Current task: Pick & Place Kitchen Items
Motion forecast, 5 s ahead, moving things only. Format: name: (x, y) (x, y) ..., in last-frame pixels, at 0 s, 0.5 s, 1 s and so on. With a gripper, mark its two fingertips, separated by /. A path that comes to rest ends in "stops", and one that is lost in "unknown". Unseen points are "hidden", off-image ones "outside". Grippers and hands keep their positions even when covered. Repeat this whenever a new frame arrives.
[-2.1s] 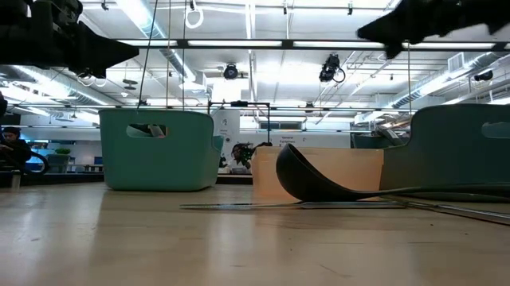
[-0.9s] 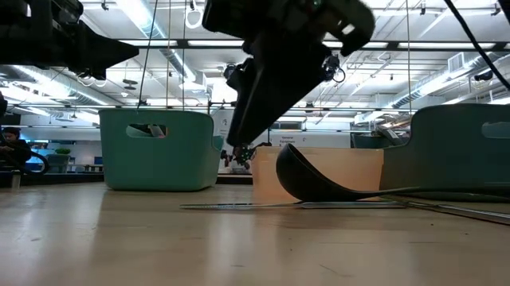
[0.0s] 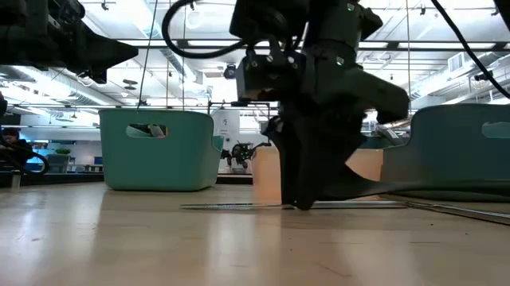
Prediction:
silver table knife: (295, 206) (295, 206) (293, 206) (269, 207) (253, 206) (240, 206) (234, 205) (231, 205) (228, 205) stops
black ladle: (390, 186) (394, 186) (394, 186) (382, 185) (379, 185) (375, 184) (372, 184) stops
green plastic basket: (160, 149) (160, 149) (160, 149) (160, 149) (155, 149) (148, 148) (139, 147) (135, 146) (135, 146) (133, 147) (139, 149)
robot's left gripper: (136, 52)/(135, 51) (136, 55)/(135, 54) (136, 55)/(135, 54) (131, 49)/(130, 48) (130, 73)/(130, 73) (147, 99)/(147, 99) (148, 91)/(148, 91) (150, 51)/(148, 49) (137, 109)/(128, 108) (134, 118)/(128, 119) (131, 121)/(129, 122)
robot's right gripper: (301, 207)/(287, 203) (333, 213)/(317, 209) (325, 228)/(322, 226) (292, 221)/(288, 221) (251, 207)/(249, 207) (239, 201)/(239, 201) (241, 203)/(241, 203) (240, 203)/(240, 203) (234, 199)/(234, 199) (230, 196)/(229, 196) (230, 196)/(229, 196)

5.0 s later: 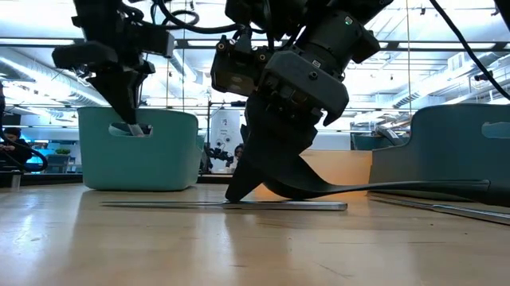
silver table knife: (226, 205) (226, 205) (226, 205) (226, 205) (226, 205) (224, 205) (229, 205) (240, 205) (238, 205) stops
robot's left gripper: (131, 121)/(129, 122) (145, 110)/(142, 110) (176, 50)/(171, 46) (148, 101)/(147, 101) (121, 187)/(120, 187) (112, 199)/(112, 199) (109, 221)/(109, 221) (100, 229)/(100, 229) (94, 230)/(94, 230) (95, 230)/(95, 230) (100, 226)/(100, 226)
robot's right gripper: (230, 196)/(229, 196) (230, 196)/(229, 196) (235, 191)/(233, 193) (282, 166)/(274, 168) (317, 185)/(309, 181) (331, 191)/(321, 185) (332, 193)/(321, 188) (334, 193)/(323, 189) (347, 197)/(334, 192) (347, 208)/(334, 202) (355, 233)/(345, 228)

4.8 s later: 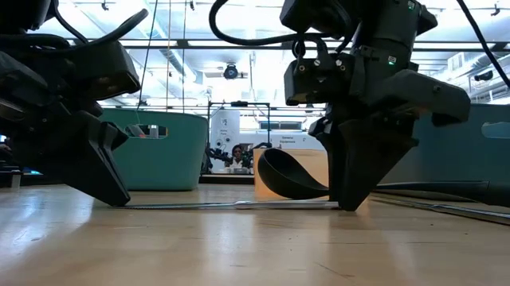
silver table knife: (236, 205) (236, 205) (236, 204) (235, 204) (235, 205) (234, 205) (234, 205) (236, 204) (229, 185) hidden hidden
robot's left gripper: (95, 230)/(95, 230) (101, 201)/(99, 201) (125, 178)/(125, 178) (125, 197)/(125, 197) (114, 215)/(114, 215) (111, 218)/(110, 218) (116, 207)/(114, 208) (120, 174)/(119, 175) (123, 172)/(122, 173) (123, 141)/(122, 141) (115, 80)/(114, 80)
robot's right gripper: (353, 230)/(340, 224) (355, 234)/(345, 229) (355, 234)/(345, 230) (355, 235)/(344, 230) (352, 229)/(342, 225) (347, 230)/(338, 226) (346, 223)/(339, 220) (341, 207)/(334, 204) (323, 177)/(317, 176) (355, 176)/(346, 175) (325, 20)/(318, 27)

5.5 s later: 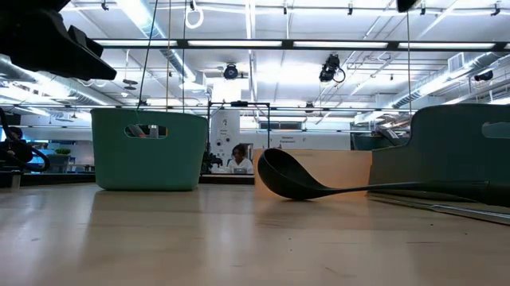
silver table knife: hidden (370, 4) (327, 28) (316, 116) (320, 150) hidden hidden hidden hidden hidden hidden
robot's left gripper: (114, 76)/(112, 75) (114, 75)/(113, 75) (115, 73)/(114, 73) (112, 73)/(111, 73) (112, 74)/(110, 73) (108, 74)/(107, 73) (108, 74)/(106, 73) (108, 74)/(106, 74) (108, 74)/(106, 74) (114, 57)/(112, 56) (123, 44)/(121, 43)
robot's right gripper: outside (392, 26)/(389, 32) (358, 38)/(359, 43) (348, 103)/(352, 106) (340, 136)/(345, 138) (334, 154)/(339, 155) (330, 177)/(336, 177) (326, 173)/(335, 174) (288, 59)/(291, 64) outside (406, 6)/(405, 7)

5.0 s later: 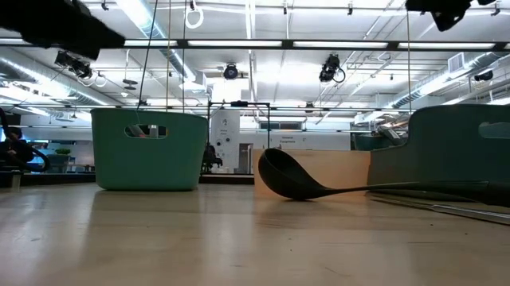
black ladle: (370, 184) (370, 184) (370, 184) (370, 184) (370, 184) (370, 184) (370, 184) (370, 184) (370, 184) (368, 184) (366, 117)
robot's left gripper: (123, 44)/(121, 43) (121, 15)/(121, 15) (119, 33)/(118, 32) (117, 31)/(117, 30) (117, 30)/(116, 30) stops
robot's right gripper: (406, 6)/(405, 7) outside outside (405, 20)/(404, 22) (402, 134)/(398, 136) (397, 155)/(397, 156) (386, 156)/(387, 158) (383, 185)/(384, 181) (388, 192)/(389, 188) (388, 199)/(388, 197) (361, 176)/(361, 175)

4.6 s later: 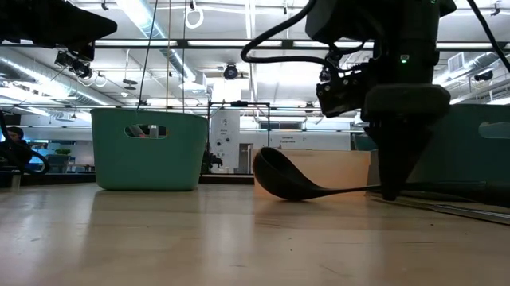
black ladle: (366, 184) (366, 100) (375, 33) (420, 32) (430, 20) (414, 21) (424, 60) (437, 94) (447, 114) (450, 123) hidden
robot's left gripper: (114, 28)/(113, 28) (114, 28)/(113, 27) (114, 28)/(113, 27) (114, 28)/(113, 27) (114, 27)/(113, 27) (116, 29)/(116, 29) (118, 32)/(117, 32) (118, 33)/(117, 33) (120, 41)/(119, 40) stops
robot's right gripper: (386, 199)/(386, 198) (347, 157)/(347, 158) outside/(330, 0) outside outside (401, 7)/(401, 6) (423, 68)/(419, 65) (432, 94)/(426, 91) (446, 117)/(439, 115) (440, 125)/(432, 123) (438, 143)/(430, 141)

